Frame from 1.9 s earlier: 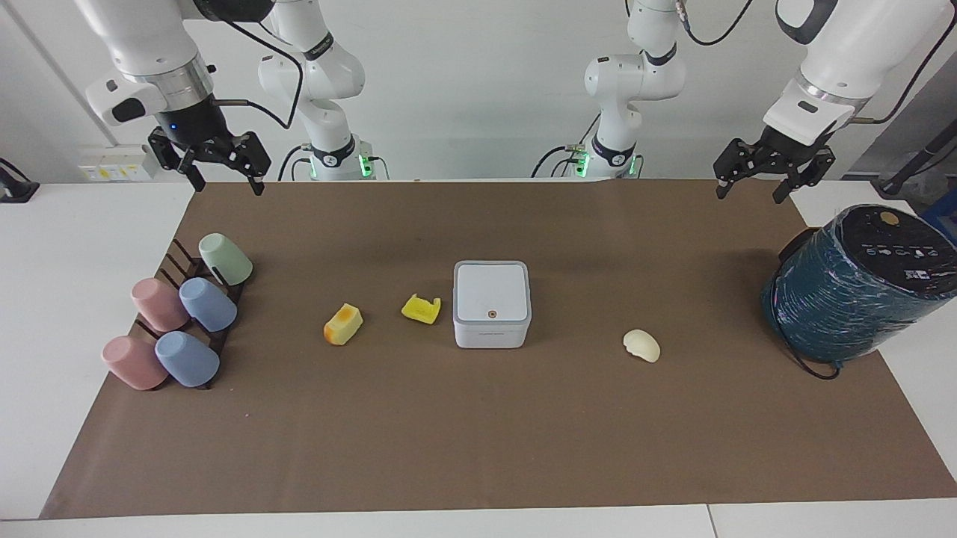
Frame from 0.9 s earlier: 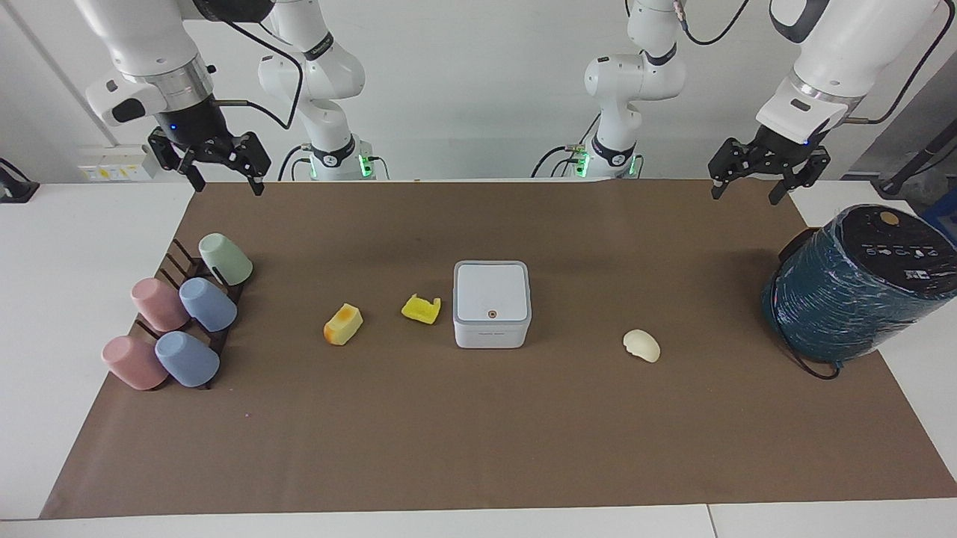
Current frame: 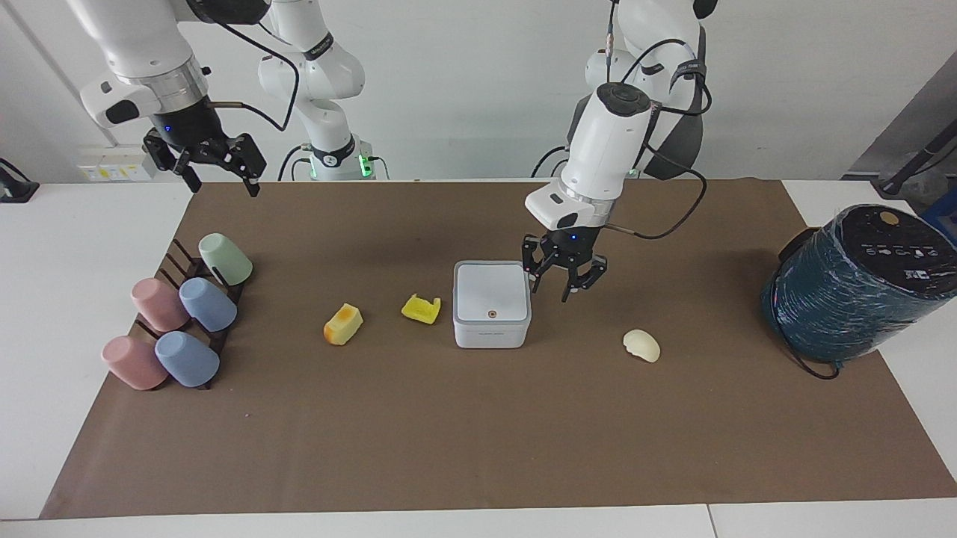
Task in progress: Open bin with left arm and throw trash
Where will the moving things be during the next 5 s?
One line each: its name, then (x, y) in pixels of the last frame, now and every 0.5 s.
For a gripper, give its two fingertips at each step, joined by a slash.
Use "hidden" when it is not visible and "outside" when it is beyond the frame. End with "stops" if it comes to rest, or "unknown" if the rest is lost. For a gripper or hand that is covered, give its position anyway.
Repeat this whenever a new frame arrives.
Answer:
pale yellow and orange chunk: (342, 324) (342, 324) (342, 324) (342, 324) (342, 324) (342, 325) (340, 326) (351, 315) (399, 293) (458, 289) (478, 290)
robot's left gripper: (535, 291)/(562, 299) (517, 314)/(518, 314) (504, 322)/(504, 323) (502, 310)/(503, 310) (558, 242)/(558, 243) (652, 204)/(670, 206) (690, 201)/(740, 203) (695, 227)/(744, 229) (701, 260)/(754, 267) (684, 307)/(732, 309) (647, 342)/(691, 343)
robot's right gripper: (199, 188)/(253, 192) (200, 192)/(254, 196) (225, 239)/(275, 241) (290, 285)/(337, 285) (309, 305)/(353, 305) (319, 321)/(359, 322) (336, 325)/(345, 326) (335, 306)/(339, 307) (431, 281)/(435, 281) (484, 289)/(487, 289) (471, 285)/(501, 289)

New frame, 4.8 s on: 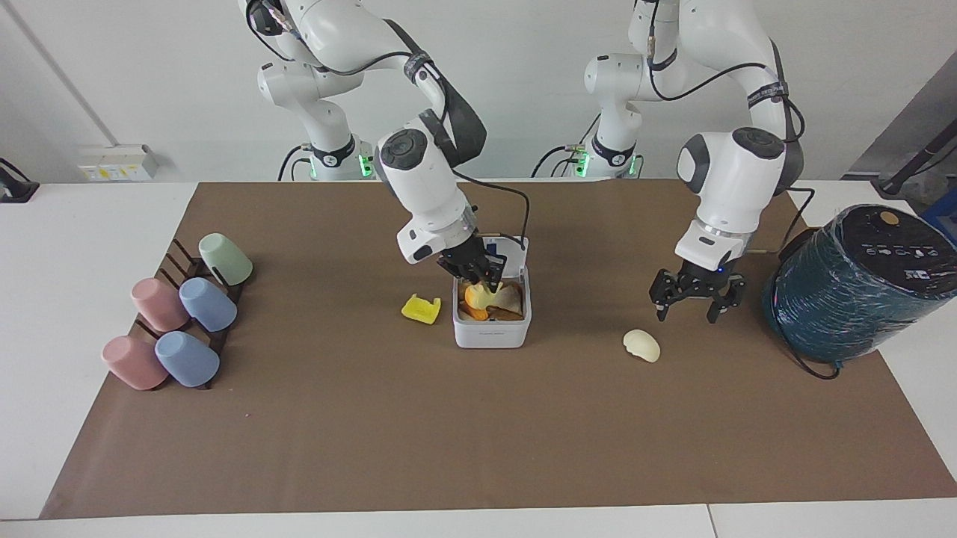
bright yellow scrap: (422, 309) (422, 309) (422, 309) (422, 309) (422, 309) (422, 309) (422, 309) (408, 306) (409, 289) (476, 275) (492, 291)
cream oval scrap: (641, 345) (641, 345) (634, 337) (616, 321) (570, 302) (526, 289) (512, 297) (509, 304) stops
robot's left gripper: (660, 325)/(706, 326) (638, 354)/(677, 352) (638, 348)/(649, 347) (620, 320)/(626, 320) (568, 305)/(574, 306) (516, 288)/(521, 289) (492, 283)/(531, 291) (518, 271)/(564, 277) (655, 226)/(704, 229) (732, 189)/(786, 190) (748, 182)/(806, 183)
robot's right gripper: (478, 288)/(495, 290) (465, 283)/(505, 286) (471, 279)/(514, 280) (346, 306)/(395, 307) (358, 310)/(400, 303) (381, 308)/(418, 302) (399, 315)/(416, 313) (405, 314)/(406, 314) (383, 289)/(385, 289) (469, 275)/(471, 275) (477, 285)/(497, 286)

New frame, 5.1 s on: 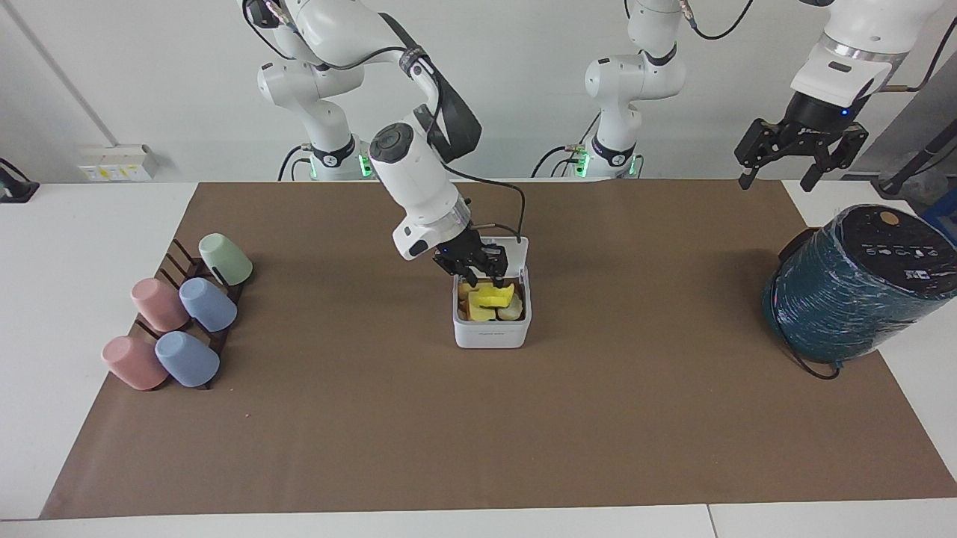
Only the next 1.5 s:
robot's left gripper: (747, 184)/(805, 185) (733, 183)/(788, 185) (725, 180)/(778, 182) (726, 180)/(779, 181)
robot's right gripper: (475, 284)/(499, 285) (400, 294)/(446, 296) (279, 252)/(331, 258) (222, 206)/(274, 215)

